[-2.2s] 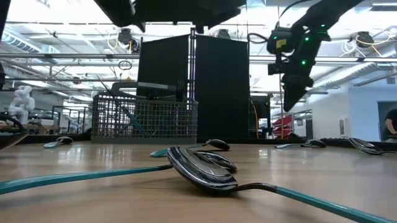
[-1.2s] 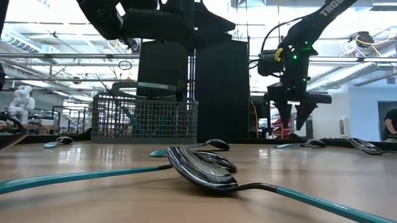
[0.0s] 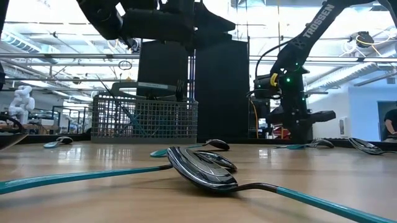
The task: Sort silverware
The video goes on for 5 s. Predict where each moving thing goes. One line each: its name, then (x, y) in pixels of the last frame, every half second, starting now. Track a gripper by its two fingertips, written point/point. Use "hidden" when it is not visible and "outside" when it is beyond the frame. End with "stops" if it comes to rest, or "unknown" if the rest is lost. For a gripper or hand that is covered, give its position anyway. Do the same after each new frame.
teal-handled fork: (299, 146) (283, 121) (268, 97) (253, 73) (241, 52) (228, 31) (228, 32) (227, 33) (226, 38) (224, 45) (219, 37)
robot's left gripper: (231, 36)/(234, 26) (215, 44)/(218, 29) (212, 50)/(216, 34) (219, 32)/(222, 11) (224, 20)/outside (222, 30)/(225, 8) (222, 37)/(226, 17) (230, 47)/(236, 28) (230, 55)/(235, 45) (234, 48)/(234, 47) (226, 35)/(226, 35)
robot's right gripper: (303, 149)/(302, 149) (285, 128)/(285, 128) (264, 92)/(264, 92) (258, 73)/(258, 73) (249, 43)/(249, 43) (233, 32)/(233, 31) (230, 36)/(230, 36) (226, 41)/(226, 41) (226, 41)/(226, 41) (228, 44)/(225, 40) (279, 57)/(269, 48)

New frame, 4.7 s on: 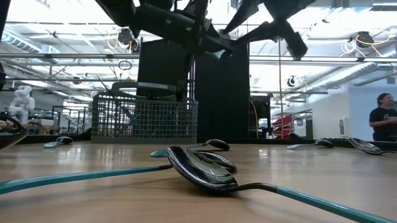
teal-handled fork: (223, 48) (216, 31) (185, 18) (161, 30) (149, 43) (149, 56) (158, 71) (162, 96) (161, 112) stops
robot's left gripper: (233, 49)/(233, 49) (221, 20)/(221, 20) outside (165, 16)/(165, 16) (145, 21)/(145, 21) (156, 42)/(156, 42) (165, 57)/(165, 57) (166, 60)/(168, 61) (162, 40)/(166, 40) (176, 9)/(177, 5) outside
robot's right gripper: (233, 44)/(227, 33) (311, 66)/(301, 64) (313, 82)/(302, 84) (305, 74)/(295, 77) (299, 72)/(289, 74) (280, 81)/(272, 81) (274, 85)/(267, 84) (273, 86)/(266, 84) (273, 86)/(266, 84) (262, 66)/(258, 68) (329, 40)/(313, 58)

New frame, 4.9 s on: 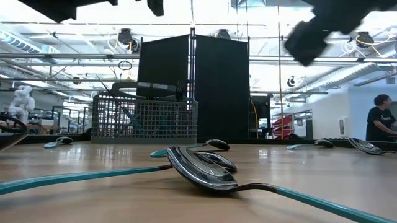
teal-handled spoon: (380, 149) (380, 149) (380, 149) (380, 149) (364, 134) (338, 108) (307, 90) (277, 71) (256, 55) (251, 50) (248, 55)
robot's left gripper: outside outside (189, 5)/outside (190, 6)/outside (191, 1)/outside (195, 26)/(198, 15) (231, 48)/(236, 37) (245, 47)/(253, 35) (238, 54)/(251, 35) (240, 44)/(250, 30) (245, 36)/(245, 36)
robot's right gripper: (304, 32)/(289, 50) (395, 84)/(391, 92) outside outside outside (326, 107)/(326, 107) (270, 66)/(270, 66) (257, 58)/(257, 58) (249, 46)/(249, 46) (244, 43)/(244, 43) (240, 44)/(241, 46)

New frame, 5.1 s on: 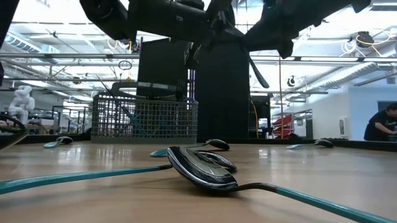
teal-handled spoon: (248, 56) (223, 60) (198, 64) (191, 72) (188, 82) (187, 95) (186, 99) (186, 104) (185, 112) stops
robot's left gripper: (244, 38)/(244, 38) (220, 31)/(220, 31) (195, 57)/(195, 57) (189, 67)/(189, 67) (190, 65)/(190, 65) (189, 79)/(189, 79) (189, 82)/(189, 82) (188, 83)/(190, 82) (185, 81)/(188, 79) (184, 41)/(186, 38) (181, 27)/(182, 23)
robot's right gripper: (240, 44)/(241, 47) (260, 44)/(261, 50) (271, 69)/(273, 71) (272, 67)/(277, 70) (271, 66)/(277, 69) (271, 67)/(277, 70) (271, 67)/(277, 70) (271, 67)/(277, 70) (271, 67)/(277, 70) (277, 77)/(284, 80) (283, 103)/(293, 106)

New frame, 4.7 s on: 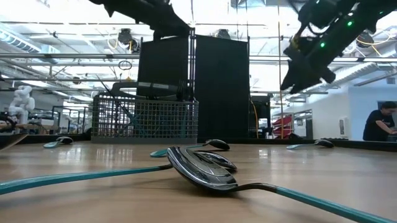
teal-handled spoon: (312, 144) (312, 144) (312, 144) (311, 144) (308, 140) (300, 125) (279, 68) (278, 23) (295, 6) (290, 6) (283, 6)
robot's left gripper: (189, 33)/(190, 30) (181, 11)/(181, 7) (185, 18)/(184, 15) (185, 11)/(183, 7) outside (208, 8)/(206, 1) (243, 14)/(242, 6) outside outside outside outside
robot's right gripper: (281, 90)/(290, 92) (288, 116)/(300, 118) (299, 136)/(316, 138) (307, 142)/(324, 142) (314, 149)/(317, 148) (291, 129)/(292, 130) (256, 69)/(256, 69) (251, 3)/(251, 3) outside outside outside

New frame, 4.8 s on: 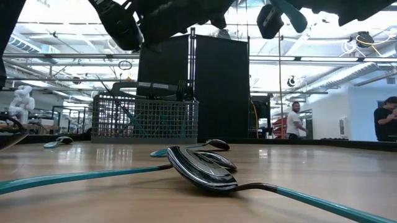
teal-handled spoon: (282, 6) (283, 6) (284, 6) (283, 7) (272, 13) (266, 16) (265, 16) (257, 19) (227, 40) (198, 61) (189, 83)
robot's left gripper: outside outside outside outside outside outside outside outside outside (187, 46)/(187, 46) (192, 69)/(192, 69)
robot's right gripper: outside outside outside outside outside outside outside outside/(230, 4) (249, 36)/(247, 55) (250, 63)/(253, 74) (249, 64)/(252, 74)

